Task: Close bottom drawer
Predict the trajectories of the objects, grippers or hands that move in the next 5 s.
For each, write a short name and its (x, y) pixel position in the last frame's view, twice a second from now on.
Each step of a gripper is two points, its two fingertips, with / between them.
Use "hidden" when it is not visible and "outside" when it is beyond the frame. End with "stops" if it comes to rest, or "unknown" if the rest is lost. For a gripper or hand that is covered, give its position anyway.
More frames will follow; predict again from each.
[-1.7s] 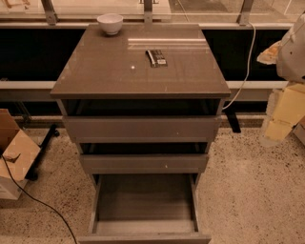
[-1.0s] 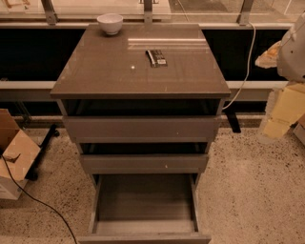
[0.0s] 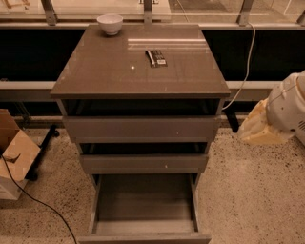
robot gripper: (239, 132)/(241, 137) (235, 142)/(237, 147) (229, 153)/(230, 159) (221, 166)/(223, 171) (217, 181)/(219, 186) (215, 198)/(217, 203) (213, 205)/(215, 210) (211, 209)/(213, 214) (208, 217)/(210, 222) (205, 225)/(207, 230) (202, 228)/(204, 233)

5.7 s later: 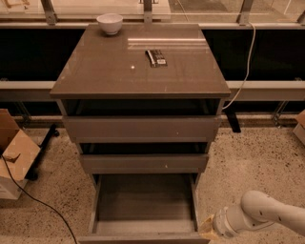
gray bottom drawer: (145, 209) (145, 209) (145, 209) (145, 209) (145, 209) (145, 209) (145, 209) (145, 209) (145, 209) (145, 205) (145, 193)
robot gripper: (198, 230)/(200, 235) (194, 234)/(196, 239) (193, 236)/(195, 241) (193, 237)/(194, 242) (193, 237)/(194, 242) (193, 237)/(194, 242) (193, 237)/(194, 242) (193, 237)/(194, 242) (193, 237)/(194, 242) (194, 232)/(198, 242) (200, 220)/(206, 242)

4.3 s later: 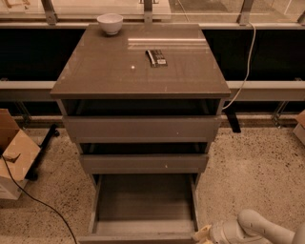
gray bottom drawer: (145, 209) (145, 197) (145, 192) (145, 190) (145, 190) (145, 187) (145, 184) (145, 183) (145, 180) (145, 176) (145, 173)
robot gripper: (193, 236)/(195, 242) (198, 224)/(203, 242) (197, 224)/(201, 241) (192, 230)/(194, 238) (188, 228)/(189, 232) (183, 219)/(184, 223) (180, 214)/(181, 217) (176, 212)/(177, 215) (172, 207)/(173, 211) (170, 202)/(171, 205) (169, 196)/(170, 199)

